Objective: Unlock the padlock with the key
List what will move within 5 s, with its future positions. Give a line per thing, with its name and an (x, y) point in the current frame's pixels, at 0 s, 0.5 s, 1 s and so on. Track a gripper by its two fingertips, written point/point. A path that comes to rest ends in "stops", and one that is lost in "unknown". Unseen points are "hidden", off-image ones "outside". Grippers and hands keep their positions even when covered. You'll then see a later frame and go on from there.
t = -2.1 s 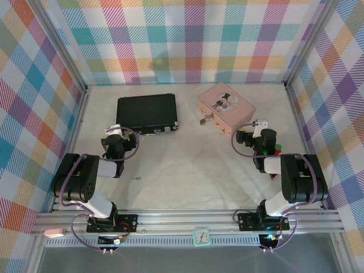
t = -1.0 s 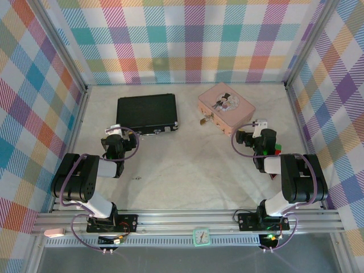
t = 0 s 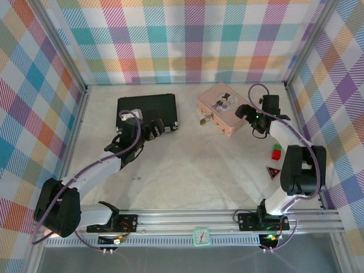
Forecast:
pink tin box: (226, 109) (226, 110) (227, 113) (228, 121) (218, 118) (205, 115) stops
brass padlock: (204, 121) (205, 121) (208, 126) (216, 142) (213, 141) (208, 139) (208, 139) (208, 139) (208, 139) hidden hidden
robot's left gripper: (140, 129)/(158, 122) (152, 134)/(169, 129) (156, 131)/(174, 126) (160, 131)/(177, 126) (160, 132)/(177, 129) (138, 150)/(157, 145) (128, 176)/(139, 172) (140, 177)/(145, 176) (171, 169)/(177, 167) (151, 145)/(161, 140) (126, 145)/(135, 137)
robot's right gripper: (239, 113)/(253, 124) (234, 116)/(245, 124) (240, 125)/(247, 128) (246, 115)/(259, 124) (227, 113)/(237, 118) (227, 105)/(243, 110) (233, 112)/(249, 119) (229, 116)/(246, 122) (223, 117)/(240, 122) (189, 155)/(200, 154) (167, 170)/(175, 165)

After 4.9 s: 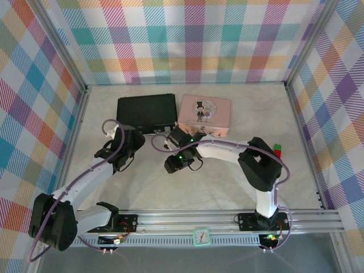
small silver key: hidden hidden (170, 172) (174, 156) (181, 147) (185, 141) (186, 138) (188, 134) (188, 132) stops
robot's left gripper: (129, 145)/(138, 137) (125, 150)/(133, 141) (129, 148)/(136, 140) (155, 146)/(161, 137) (178, 137)/(183, 130) (182, 138)/(183, 137) (182, 131)/(182, 131) (185, 126)/(185, 126) stops
robot's right gripper: (169, 170)/(177, 166) (168, 176)/(174, 171) (173, 172)/(173, 171) (180, 155)/(180, 155) (185, 150)/(185, 150) (185, 146)/(185, 146) (187, 136)/(198, 137) (190, 131)/(193, 130) (189, 129)/(191, 128) (188, 131)/(189, 130) (187, 132)/(188, 131)

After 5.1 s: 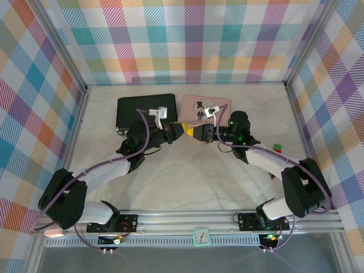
pink tin box: (205, 115) (205, 115) (205, 115) (205, 115) (205, 115) (205, 115) (204, 116) (204, 115) (205, 111) (205, 107) (206, 107)
brass padlock: (208, 139) (208, 139) hidden (208, 139) (208, 139) hidden hidden hidden hidden (213, 130) (213, 130)
small silver key: (186, 130) (186, 131) (188, 131) (204, 134) (219, 138) (228, 140) (225, 142) (222, 145) (219, 143) (217, 141) (216, 140)
robot's left gripper: (186, 124)/(186, 124) (186, 124)/(186, 124) (169, 122)/(176, 118) (184, 134)/(193, 130) (197, 140)/(209, 136) (202, 141)/(212, 138) (207, 138)/(210, 137) (209, 139)/(210, 138) (212, 131)/(212, 130) stops
robot's right gripper: (187, 132)/(188, 131) (187, 132)/(187, 132) (192, 132)/(192, 132) (206, 134)/(206, 134) (223, 139)/(223, 139) (231, 142)/(231, 142) (229, 143)/(229, 143) (222, 150)/(222, 150) (220, 145)/(220, 145) (219, 142)/(219, 142) (219, 139)/(219, 139)

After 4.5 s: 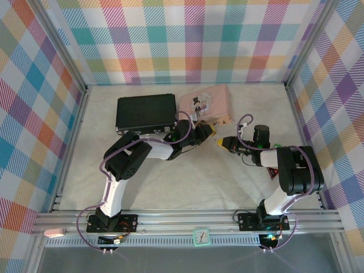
small silver key: (217, 141) (216, 140) (216, 138) (216, 137) (215, 135) (214, 134) (214, 133) (214, 131) (215, 135) (218, 146) (216, 141)
robot's right gripper: (219, 142)/(219, 142) (219, 139)/(219, 139) (218, 138)/(218, 138) (217, 137)/(217, 137) (217, 135)/(217, 135) (216, 135)/(216, 135) (216, 133)/(216, 133) (214, 135)/(214, 135) (216, 135)/(216, 135) (220, 145)/(220, 145) (220, 142)/(220, 142)

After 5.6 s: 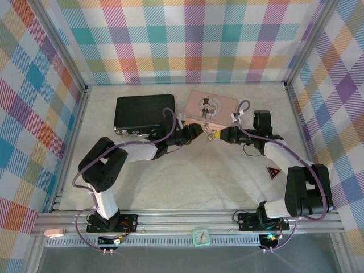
brass padlock: (210, 136) (208, 135) (206, 135) (206, 135) (206, 134) (204, 133) (204, 131) stops
small silver key: (214, 134) (209, 135) (205, 136) (205, 136) (205, 136) (205, 132) stops
robot's left gripper: (198, 134)/(203, 130) (204, 129)/(205, 124) (207, 133)/(208, 129) (207, 131)/(208, 128) (209, 130)/(209, 130) (203, 125)/(203, 125) (205, 125)/(205, 125) (205, 123)/(205, 122) (204, 122)/(204, 122) (206, 124)/(207, 120) (205, 125)/(205, 125)
robot's right gripper: (216, 135)/(216, 135) (208, 138)/(208, 138) (206, 137)/(206, 137) (206, 137)/(206, 137) (206, 138)/(206, 138) (206, 135)/(209, 136) (205, 132)/(208, 134) (204, 131)/(205, 132) (205, 130)/(205, 130) (204, 134)/(204, 134) (204, 132)/(208, 134)

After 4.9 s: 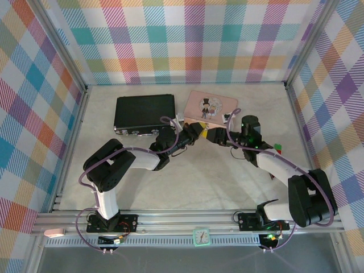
pink tin box: (210, 112) (210, 112) (210, 112) (210, 112) (210, 112) (210, 112) (210, 112) (210, 112) (210, 112) (207, 113) (202, 112)
brass padlock: (204, 128) (204, 128) (204, 128) (204, 128) (205, 129) (208, 134) hidden hidden hidden hidden hidden
small silver key: (202, 132) (203, 131) (203, 131) (202, 130) (203, 131) (206, 132) (217, 135) (222, 136) (223, 138) (222, 142) (220, 145)
robot's left gripper: (205, 125)/(205, 125) (204, 125)/(204, 125) (204, 125)/(204, 125) (204, 125)/(204, 125) (204, 125)/(204, 125) (202, 127)/(204, 122) (200, 133)/(207, 130) (203, 138)/(212, 137) (207, 134)/(214, 133) (210, 135)/(212, 135) (208, 130)/(209, 129)
robot's right gripper: (203, 134)/(207, 135) (204, 133)/(207, 135) (204, 133)/(205, 134) (203, 132)/(204, 133) (203, 134)/(204, 134) (205, 133)/(205, 133) (223, 138)/(224, 138) (225, 138)/(225, 138) (226, 138)/(226, 138) (225, 144)/(225, 144) (220, 148)/(220, 148)

